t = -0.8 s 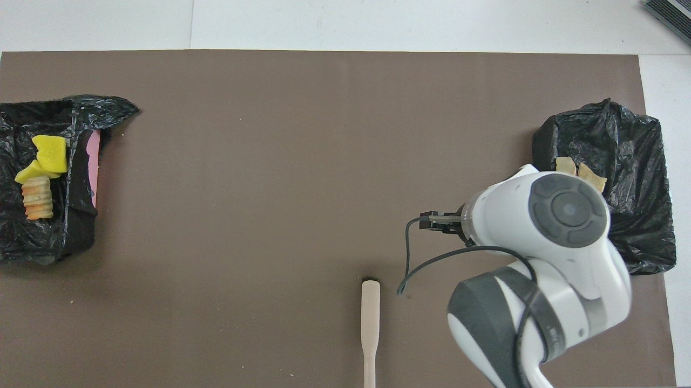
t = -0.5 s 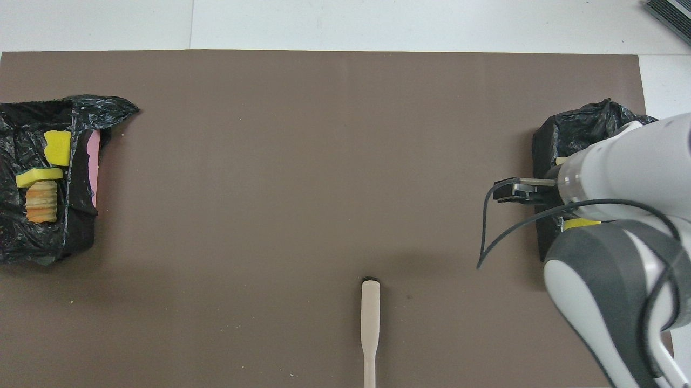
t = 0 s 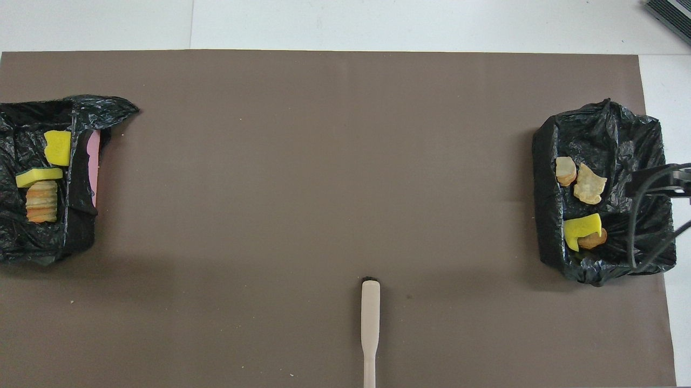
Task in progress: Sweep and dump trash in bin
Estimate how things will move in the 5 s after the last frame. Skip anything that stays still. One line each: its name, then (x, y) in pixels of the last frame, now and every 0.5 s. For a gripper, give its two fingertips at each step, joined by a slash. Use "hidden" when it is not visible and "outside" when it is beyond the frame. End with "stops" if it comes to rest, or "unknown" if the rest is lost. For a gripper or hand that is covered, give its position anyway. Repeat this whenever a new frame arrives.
beige dustpan: hidden (5, 172) (92, 165) (179, 161) (254, 163) (309, 160) (342, 157) (356, 159) stops
robot's left gripper: outside outside (31, 220)/(15, 209) (160, 218)/(143, 214) (264, 210)/(249, 208) (312, 211)/(298, 211) (359, 197)/(345, 197) (366, 201)/(346, 202) (349, 194)/(307, 196) (286, 183)/(239, 187) (161, 158)/(108, 157)
robot's right gripper: (690, 195)/(629, 188) outside/(668, 210) outside/(656, 210) stops

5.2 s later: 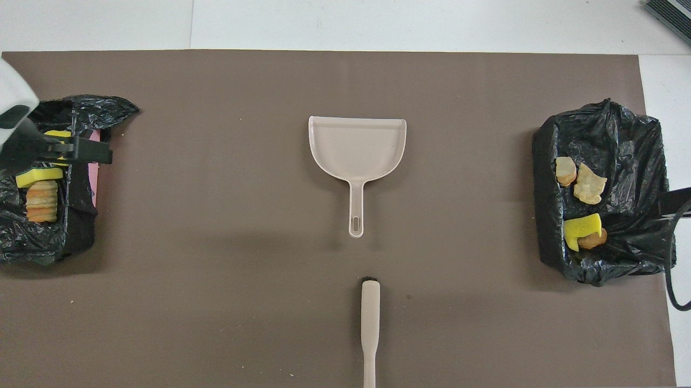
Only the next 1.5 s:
robot's left gripper: (108, 156)/(51, 154) (30, 192)/outside (32, 187)/outside (32, 193)/outside

